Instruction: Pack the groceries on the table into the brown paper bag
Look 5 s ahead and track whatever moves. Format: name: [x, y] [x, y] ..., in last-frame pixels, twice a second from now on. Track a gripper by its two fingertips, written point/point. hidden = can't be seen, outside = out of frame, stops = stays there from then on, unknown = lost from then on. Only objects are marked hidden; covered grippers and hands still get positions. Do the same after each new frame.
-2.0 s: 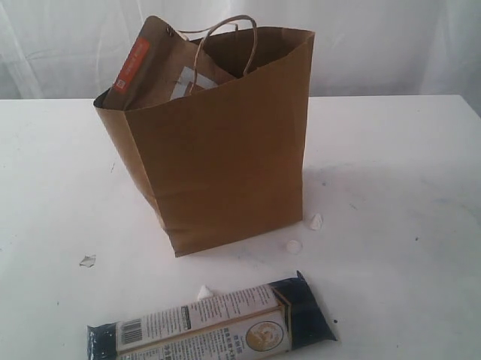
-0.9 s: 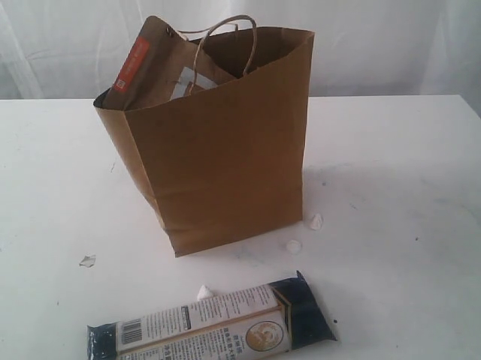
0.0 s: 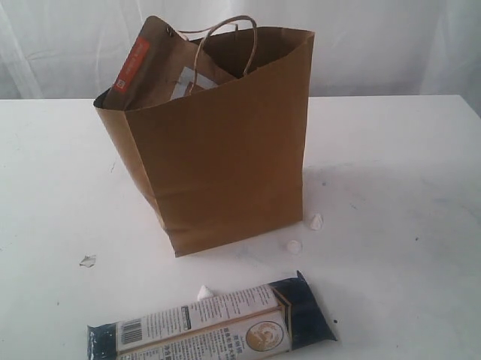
blue and white spaghetti pack: [212, 326] [212, 326] [212, 326] [212, 326] [212, 326] [212, 326] [212, 326] [212, 326] [212, 326] [213, 325] [179, 315]
robot's right gripper: outside outside [449, 244]/[449, 244] [278, 306]/[278, 306] outside/[200, 312] outside/[161, 321] outside/[169, 336] outside/[163, 302] outside/[159, 306] outside/[164, 320] [150, 353]/[153, 319]

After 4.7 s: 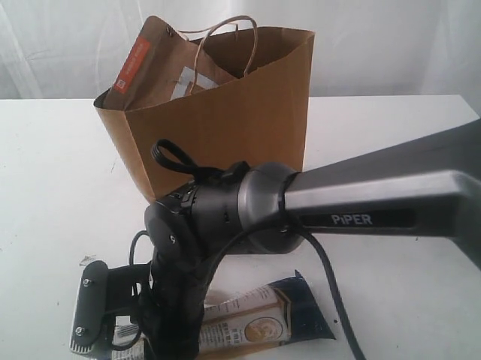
blue and white spaghetti pack: [213, 325] [156, 308] [94, 274] [35, 135] [135, 33] [221, 11] [233, 20] [232, 23] [222, 29] [228, 39] [231, 50]
robot's right gripper: outside/[163, 331] [116, 321]/[122, 288] [75, 284]/[91, 248] outside outside outside outside outside outside outside [195, 3]/outside

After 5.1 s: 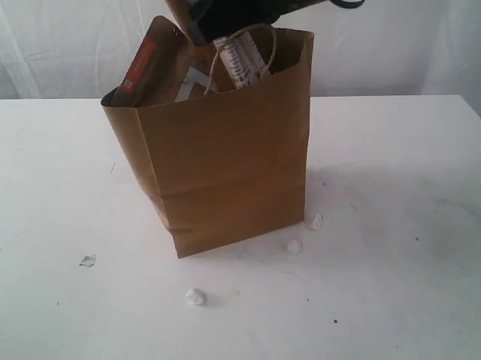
blue and white spaghetti pack: [231, 52] [231, 66] [231, 66] [226, 67] [216, 66] [177, 89] [150, 150] [184, 107] [198, 90] [188, 104] [176, 121]
brown paper bag: [221, 146] [222, 147] [222, 147] [222, 147] [222, 147] [222, 148] [219, 159] [237, 141] [244, 133] [242, 139] [238, 144]
brown pouch with orange label: [178, 84] [178, 85] [178, 85] [175, 87] [174, 88] [176, 88] [177, 111] [205, 81] [217, 69] [210, 76] [200, 87]
robot's right gripper: [195, 18]/[215, 4] [195, 32]/[214, 18] [194, 30]/[214, 16] [189, 32]/[219, 11] outside [192, 21]/[224, 1] [217, 72]/[238, 63] [261, 66]/[281, 61] [270, 70]/[290, 66] [271, 60]/[292, 57] [270, 59]/[292, 56]

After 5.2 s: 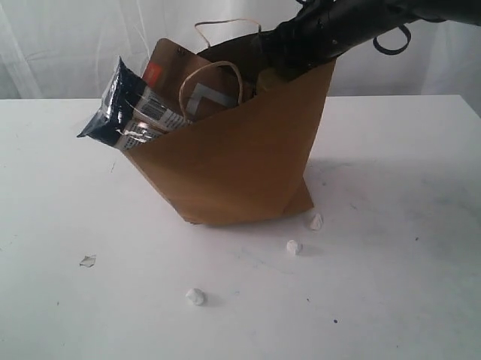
blue and white spaghetti pack: [171, 128] [191, 114] [210, 101] [225, 90] [225, 91] [224, 93] [224, 94] [262, 89] [267, 90] [263, 92] [262, 92]
brown paper bag: [236, 146] [244, 141] [252, 137] [259, 133] [259, 133] [259, 134] [260, 134] [263, 135] [267, 135] stops
brown pouch with orange label: [195, 92] [211, 83] [227, 74] [239, 68] [239, 69] [239, 70] [240, 70] [235, 81] hidden hidden hidden
jar with yellow lid: [275, 99] [284, 97] [292, 95] [299, 94] [299, 94] [300, 94] [301, 94] hidden hidden [302, 94] [302, 94]
robot's left gripper: outside outside outside outside outside outside [164, 25]/[182, 50] outside [244, 13]/[258, 25] [231, 5]/[258, 27] [234, 8]/[253, 23]
robot's right gripper: [271, 58]/[292, 55] [287, 64]/[309, 59] [298, 70]/[318, 68] [298, 71]/[318, 70] [298, 75]/[318, 74] [298, 76]/[319, 75] [299, 78]/[319, 77] [299, 79]/[319, 78] [303, 79]/[323, 78] [303, 75]/[323, 73] [279, 54]/[309, 37]

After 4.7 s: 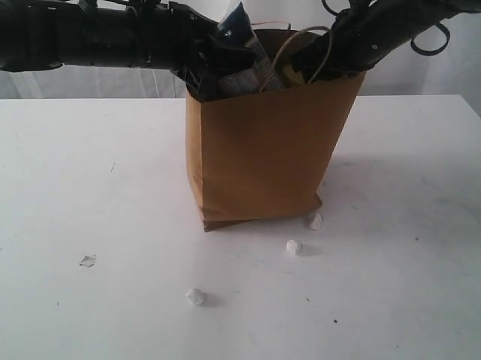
blue and white spaghetti pack: [262, 92] [262, 92] [262, 92] [262, 92] [262, 92] [256, 92] [238, 111] [219, 137] [206, 152] [216, 133] [227, 115]
brown paper bag: [268, 133] [268, 133] [268, 133] [268, 133] [268, 133] [266, 134] [262, 141] [257, 151] [254, 156] [255, 147] [257, 139]
brown pouch with orange label: hidden hidden hidden hidden hidden [225, 90] [223, 99] [220, 111] [220, 117] [232, 99] [243, 84]
jar with yellow lid: [302, 94] [302, 94] [302, 94] [302, 94] [302, 94] [300, 94] hidden hidden [286, 111] [289, 107] [292, 102]
robot's left gripper: [231, 6]/[256, 26] [233, 8]/[254, 23] [233, 8]/[256, 26] [233, 8]/[256, 26] [233, 8]/[256, 26] outside/[248, 12] outside outside outside [65, 9]/[107, 26] [77, 68]/[119, 81]
robot's right gripper: [304, 78]/[325, 72] [263, 14]/[297, 6] [232, 5]/[267, 6] outside [228, 1]/[230, 1] outside outside [232, 62]/[232, 62] [252, 75]/[252, 75] [262, 75]/[262, 75] [267, 77]/[267, 77]

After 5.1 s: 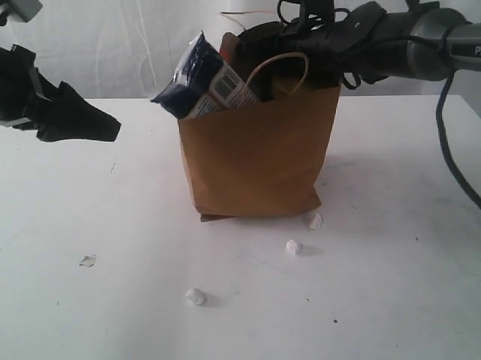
blue and white spaghetti pack: [229, 111] [225, 105] [219, 116] [217, 124] [220, 112] [228, 99] [247, 92] [255, 97] [253, 95] [242, 99] [240, 100]
brown pouch with orange label: [245, 81] [253, 85] [247, 96] [242, 101] [240, 102] [235, 107] [228, 116] [225, 116] [225, 117] [221, 118] [221, 119]
robot's left gripper: [80, 71]/[121, 83] [85, 74]/[124, 85] [131, 61]/[156, 68] [170, 71]/[201, 96] [184, 34]/[197, 46] [209, 4]/[220, 14] outside outside/[284, 18] outside outside outside
robot's right gripper: [271, 73]/[272, 74] [276, 63]/[276, 63] [268, 65]/[268, 65] [263, 71]/[263, 71] [261, 65]/[261, 65] outside outside outside [271, 5]/[271, 5] [271, 5]/[271, 5] [274, 15]/[274, 15]

